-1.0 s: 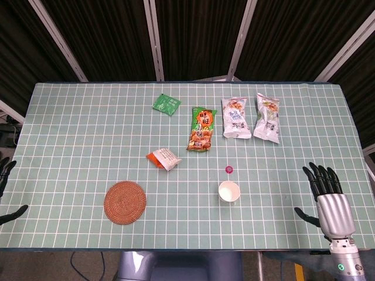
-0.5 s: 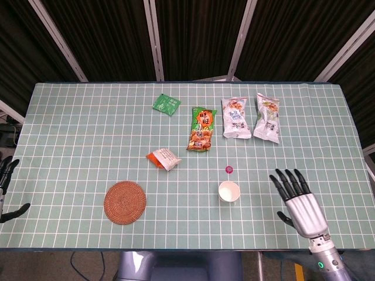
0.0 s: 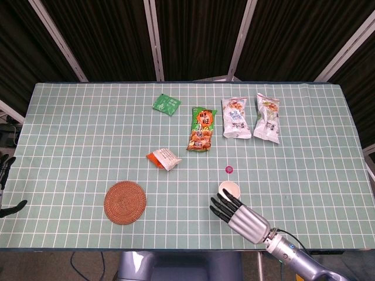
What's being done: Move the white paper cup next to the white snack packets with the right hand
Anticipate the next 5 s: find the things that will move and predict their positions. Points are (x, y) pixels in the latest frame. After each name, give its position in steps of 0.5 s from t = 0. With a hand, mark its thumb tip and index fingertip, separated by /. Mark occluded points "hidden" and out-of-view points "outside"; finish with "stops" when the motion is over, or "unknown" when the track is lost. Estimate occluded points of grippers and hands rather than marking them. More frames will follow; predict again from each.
white paper cup: (229, 191) (229, 191) (232, 189) (233, 190) (222, 196) (220, 199) (219, 201) hidden (224, 196) stops
left robot hand: (26, 201)/(15, 157) (28, 200)/(17, 157) (28, 200)/(17, 156) (29, 201)/(18, 157) (32, 203)/(23, 159) stops
right robot hand: (230, 221)/(210, 207) (226, 214)/(199, 202) (245, 198)/(211, 188) (241, 198)/(219, 188) (228, 203)/(213, 188) (224, 207)/(209, 188) (225, 211)/(202, 187) (225, 214)/(199, 196) (227, 211)/(200, 197) (231, 203)/(198, 201) (231, 203)/(204, 197)

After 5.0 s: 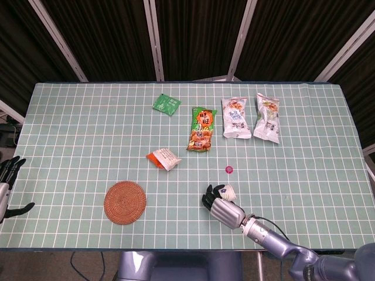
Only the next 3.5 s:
white paper cup: (225, 194) (217, 186) (227, 161) (226, 160) (230, 157) (228, 160) (230, 166) (230, 166)
right robot hand: (231, 203)/(204, 197) (216, 196)/(202, 177) (226, 168)/(221, 145) (224, 167)/(221, 143) (227, 164)/(226, 141) (225, 168)/(223, 142) (226, 174)/(222, 146) (229, 174)/(226, 142)

